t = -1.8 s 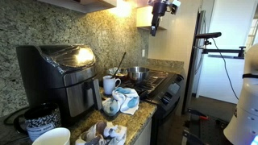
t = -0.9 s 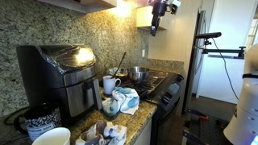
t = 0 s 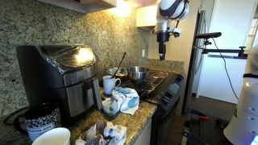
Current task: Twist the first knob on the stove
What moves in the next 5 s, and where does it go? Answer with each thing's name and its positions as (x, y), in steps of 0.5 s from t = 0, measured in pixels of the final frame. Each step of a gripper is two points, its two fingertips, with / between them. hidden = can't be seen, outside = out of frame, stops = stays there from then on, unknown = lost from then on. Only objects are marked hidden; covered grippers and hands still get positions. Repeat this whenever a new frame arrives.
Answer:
gripper: (163, 60)/(161, 60) (168, 71)/(168, 72) (169, 72)/(169, 74) (169, 77)/(168, 79) (169, 87)/(169, 89) (170, 95)/(171, 98) (170, 98)/(172, 102) (169, 98)/(170, 102) (168, 98)/(169, 101) (166, 97)/(166, 100) (165, 97)/(166, 100)

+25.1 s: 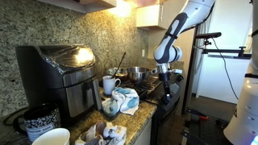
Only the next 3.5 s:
gripper: (168, 99)/(169, 100) (169, 101)/(170, 103) (169, 102)/(171, 105) (169, 101)/(170, 104) (166, 98)/(167, 101) (163, 94)/(163, 96) (160, 88)/(161, 91) (158, 83)/(158, 86)

